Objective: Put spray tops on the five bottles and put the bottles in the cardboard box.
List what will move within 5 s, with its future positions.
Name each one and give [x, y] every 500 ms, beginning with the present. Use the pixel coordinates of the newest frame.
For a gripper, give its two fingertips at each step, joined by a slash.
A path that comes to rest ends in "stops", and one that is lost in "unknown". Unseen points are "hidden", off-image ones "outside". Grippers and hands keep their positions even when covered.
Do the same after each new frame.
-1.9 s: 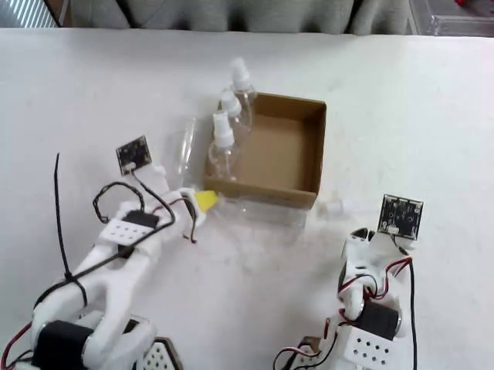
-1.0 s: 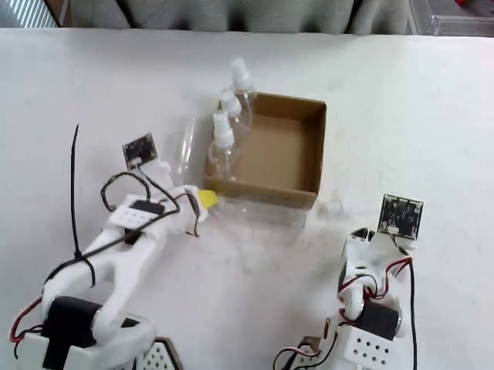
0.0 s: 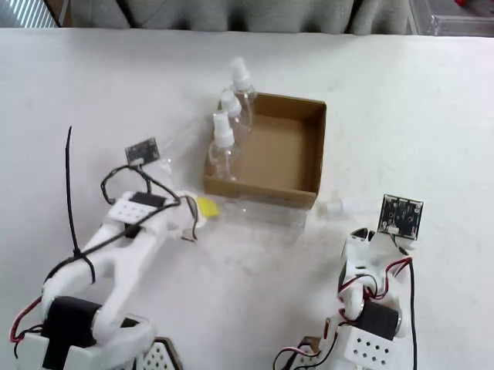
white spray top: [166, 176] [160, 171] [154, 166] [148, 161] [149, 162] [152, 164] [162, 169] [144, 170] [144, 170] [133, 166] [122, 163]
left gripper: [162, 187]/[219, 210] [156, 182]/[199, 196] [150, 176]/[180, 181] [144, 170]/[160, 166] [144, 172]/[160, 168] [146, 173]/[162, 170] [153, 175]/[169, 177] [137, 177]/[153, 177] [137, 177]/[153, 177] [126, 174]/[142, 173] [116, 171]/[132, 169]
right gripper: [353, 234]/[372, 232] [353, 234]/[372, 232] [353, 234]/[372, 232] [353, 234]/[372, 232] [353, 234]/[372, 232] [355, 234]/[374, 233] [365, 237]/[383, 237] [353, 224]/[366, 220] [318, 224]/[330, 217] [291, 241]/[300, 215] [264, 258]/[270, 214]

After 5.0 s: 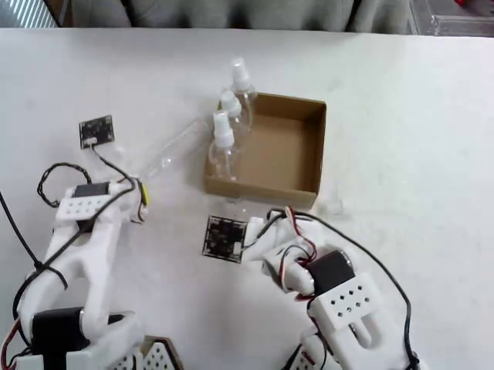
right gripper: [264, 258]/[270, 214] [252, 265]/[255, 214] [249, 254]/[255, 208] [250, 243]/[256, 201] [251, 236]/[257, 201] [274, 234]/[279, 204] [330, 238]/[335, 208] [437, 261]/[441, 231] [452, 258]/[455, 229] [455, 254]/[458, 224] [443, 255]/[451, 227]

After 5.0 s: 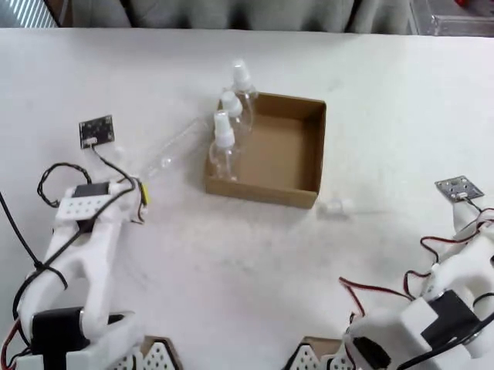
clear plastic bottle: hidden hidden hidden hidden hidden hidden hidden hidden hidden [444, 187] [443, 126]
right gripper: [443, 255]/[451, 227] [446, 250]/[453, 221] [446, 249]/[454, 221] [446, 248]/[455, 221] [447, 250]/[457, 223] [448, 252]/[461, 226] [445, 251]/[461, 226] [439, 249]/[459, 225] [430, 245]/[454, 221] [421, 201]/[453, 188] [423, 124]/[458, 131]

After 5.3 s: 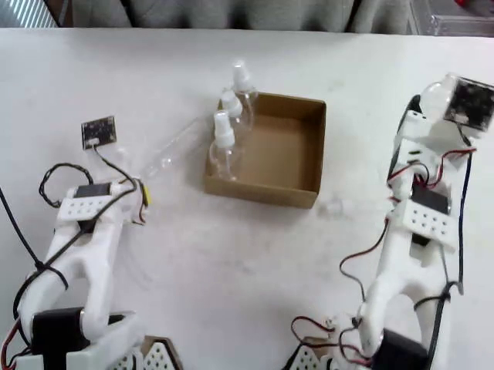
clear plastic bottle: [436, 98] [361, 130] [285, 163] [210, 195] [189, 224] [182, 234] stops
white spray top: [124, 163] [120, 160] [115, 157] [110, 154] [76, 106] [77, 86] [106, 74] [131, 85] [144, 98] [138, 102] [131, 97]
left gripper: [118, 172]/[134, 170] [114, 169]/[130, 166] [110, 166]/[126, 163] [106, 163]/[122, 160] [69, 108]/[94, 101] [65, 82]/[103, 73] [96, 78]/[131, 73] [122, 91]/[155, 88] [134, 103]/[168, 102] [129, 106]/[163, 105] [123, 100]/[156, 98]
right gripper: [417, 95]/[452, 103] [340, 134]/[376, 130] [262, 173]/[300, 156] [185, 212]/[225, 182] [168, 241]/[199, 208] [163, 251]/[191, 217] stops

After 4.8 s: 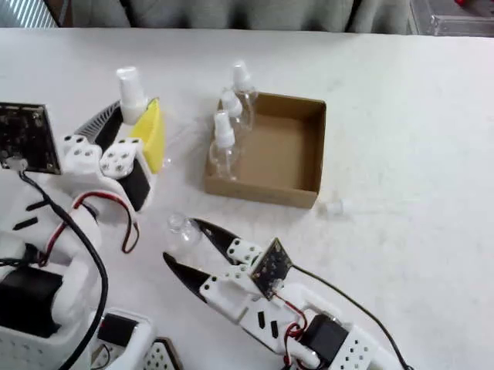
clear plastic bottle: [182, 234] [182, 234] [182, 234] [182, 234] [183, 235] [184, 235] [184, 237] [187, 237] [193, 232] [201, 223] [205, 218]
white spray top: [132, 96] [130, 98] [158, 133] [169, 157] [177, 178] [176, 194] [175, 207] [181, 213] [186, 207] [193, 197] [199, 191]
left gripper: [123, 99]/[157, 98] [121, 101]/[154, 99] [149, 136]/[180, 137] [160, 160]/[189, 163] [168, 181]/[196, 186] [167, 195]/[194, 201] [167, 204]/[195, 211] [172, 207]/[201, 216] [174, 209]/[218, 231] [174, 212]/[242, 255] [157, 205]/[221, 241]
right gripper: [163, 252]/[191, 218] [163, 252]/[191, 218] [163, 252]/[191, 218] [163, 252]/[192, 218] [165, 252]/[193, 217] [165, 253]/[193, 218] [166, 254]/[193, 220] [169, 254]/[196, 218] [172, 245]/[201, 212] [177, 231]/[209, 203] [181, 226]/[214, 196]

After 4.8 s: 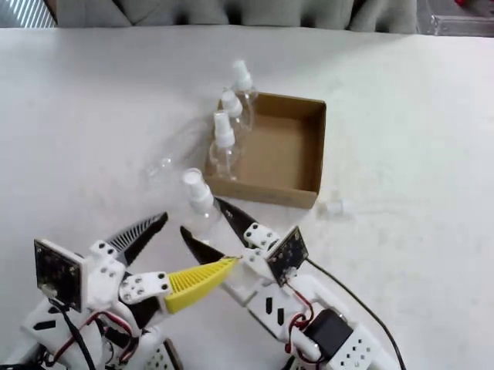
clear plastic bottle: [205, 218] [205, 217] [205, 217] [206, 217] [208, 215] [210, 214] [210, 214] [220, 198] [225, 190] [228, 185] [230, 181]
white spray top: [198, 191] [199, 190] [199, 190] [200, 190] [204, 188] [206, 186] [206, 185] [222, 172] [235, 163] [245, 157] [253, 160]
left gripper: [167, 213]/[238, 258] [143, 193]/[197, 214] [100, 133]/[105, 135] [139, 132]/[144, 135] [178, 154]/[183, 158] [182, 164]/[187, 167] [184, 168]/[190, 171] [160, 186]/[166, 188] [191, 216]/[195, 220] [227, 240]/[230, 245] [225, 230]/[229, 234]
right gripper: [181, 226]/[214, 197] [181, 225]/[215, 196] [181, 225]/[215, 196] [182, 225]/[215, 196] [184, 225]/[218, 196] [187, 226]/[220, 196] [188, 226]/[221, 195] [197, 204]/[236, 180] [205, 192]/[246, 171] [211, 185]/[254, 166] [215, 182]/[259, 166]

